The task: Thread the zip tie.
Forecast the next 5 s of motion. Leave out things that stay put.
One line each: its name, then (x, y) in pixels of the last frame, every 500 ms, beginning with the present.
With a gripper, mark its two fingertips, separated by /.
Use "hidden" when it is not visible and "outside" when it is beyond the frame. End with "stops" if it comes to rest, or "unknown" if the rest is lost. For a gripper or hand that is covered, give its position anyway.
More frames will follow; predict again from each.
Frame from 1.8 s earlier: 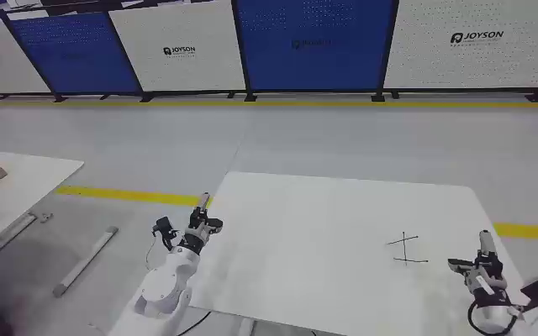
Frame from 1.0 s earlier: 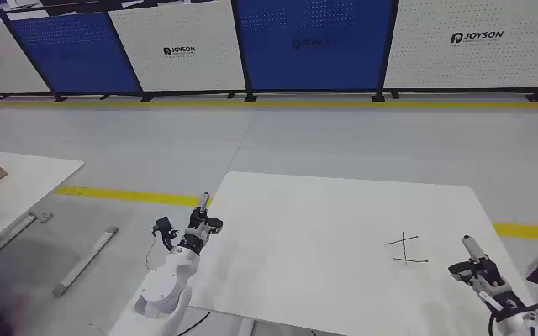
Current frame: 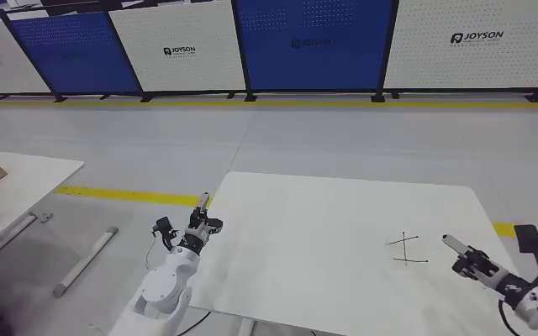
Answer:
robot's right gripper: (445, 237)/(457, 260) (444, 232)/(457, 256) (423, 241)/(454, 257) (414, 234)/(446, 252) (409, 251)/(442, 259) (407, 249)/(439, 259) (414, 250)/(444, 267) (410, 250)/(441, 268) (410, 249)/(441, 269) (409, 245)/(440, 271) (417, 247)/(445, 270)

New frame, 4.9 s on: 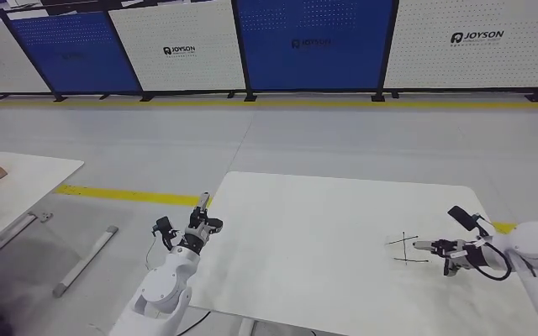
black zip tie: (411, 260) (411, 260) (411, 260) (411, 260) (411, 259) (415, 256) (415, 253) (408, 254) (381, 257) (379, 256) (370, 257)
robot's right gripper: (414, 243)/(446, 269) (418, 253)/(436, 267) (420, 255)/(432, 265) (420, 256)/(432, 265) (426, 259)/(426, 260) (432, 255)/(433, 255) (432, 254)/(433, 254) (425, 252)/(425, 253) (397, 255)/(398, 255) (396, 255)/(397, 255) (383, 256)/(383, 255)

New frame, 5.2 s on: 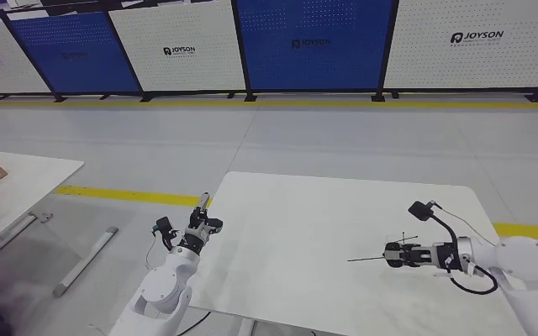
black zip tie: (367, 259) (361, 249) (359, 249) (358, 250) (348, 243) (335, 237) (332, 233) (328, 229) (322, 226) (314, 230) hidden
robot's left gripper: (216, 220)/(205, 192) (216, 220)/(205, 192) (216, 220)/(205, 192) (234, 234)/(233, 200) (251, 252)/(255, 217) (269, 261)/(264, 220) (271, 256)/(265, 215) (292, 265)/(280, 217) (298, 262)/(283, 214) (303, 264)/(288, 214) (303, 264)/(288, 214)
robot's right gripper: (383, 255)/(383, 255) (376, 246)/(376, 246) (373, 249)/(373, 249) (373, 249)/(373, 249) (373, 246)/(374, 245) (349, 234)/(349, 234) (348, 232)/(348, 232) (337, 222)/(337, 221) (329, 223)/(329, 222) (318, 227)/(318, 227) (310, 229)/(310, 228)

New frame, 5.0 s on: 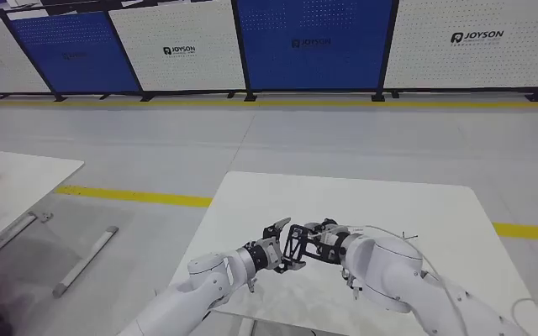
robot's left gripper: (303, 264)/(288, 214) (308, 254)/(290, 206) (309, 251)/(290, 204) (307, 234)/(303, 224) (307, 232)/(307, 231) (299, 226)/(299, 226) (291, 220)/(291, 219) (288, 218)/(288, 218) (291, 224)/(291, 224) (292, 225)/(292, 225) (297, 224)/(297, 223)
robot's right gripper: (310, 229)/(310, 228) (310, 229)/(310, 228) (310, 229)/(310, 228) (310, 229)/(310, 228) (310, 230)/(310, 229) (313, 247)/(329, 210) (334, 263)/(362, 217) (332, 259)/(361, 220) (329, 259)/(343, 240) (333, 254)/(345, 242) (321, 236)/(328, 243)

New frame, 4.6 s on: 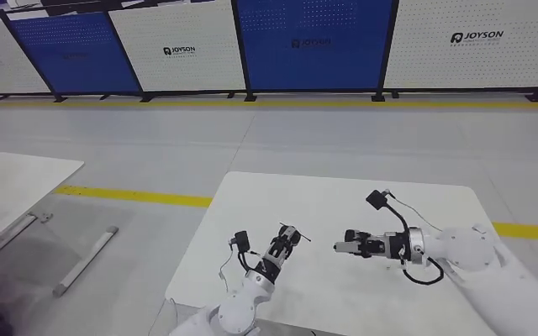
robot's left gripper: (294, 225)/(294, 225) (297, 223)/(297, 223) (295, 221)/(295, 221) (297, 221)/(297, 221) (298, 222)/(298, 222) (298, 223)/(298, 222) (298, 224)/(298, 223) (301, 227)/(301, 227) (300, 226)/(300, 226) (299, 231)/(300, 223) (298, 243)/(298, 221)
robot's right gripper: (336, 247)/(344, 242) (321, 233)/(326, 243) (319, 238)/(322, 249) (319, 234)/(319, 249) (320, 235)/(319, 249) (315, 242)/(315, 243) (314, 242)/(314, 246) (318, 234)/(317, 250) (315, 242)/(315, 242) (316, 240)/(316, 240) (315, 245)/(315, 245)

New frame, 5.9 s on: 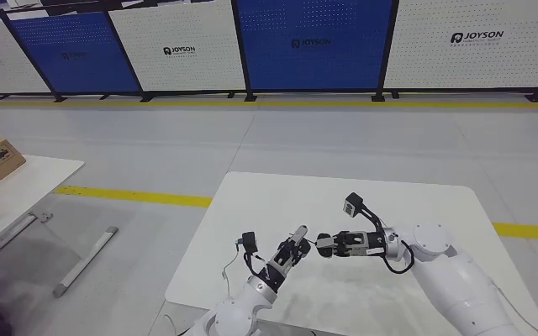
robot's left gripper: (302, 239)/(303, 225) (304, 230)/(304, 230) (305, 232)/(305, 232) (304, 234)/(304, 229) (304, 232)/(304, 232) (303, 232)/(303, 231) (303, 232)/(303, 232) (303, 235)/(304, 229) (304, 233)/(304, 233) (303, 233)/(303, 233) (295, 225)/(295, 225)
robot's right gripper: (315, 244)/(315, 244) (315, 244)/(315, 244) (315, 244)/(315, 244) (315, 244)/(315, 244) (315, 244)/(315, 244) (315, 244)/(315, 244) (313, 245)/(313, 245) (315, 246)/(315, 246) (315, 247)/(315, 247) (314, 244)/(314, 248) (359, 233)/(344, 250)

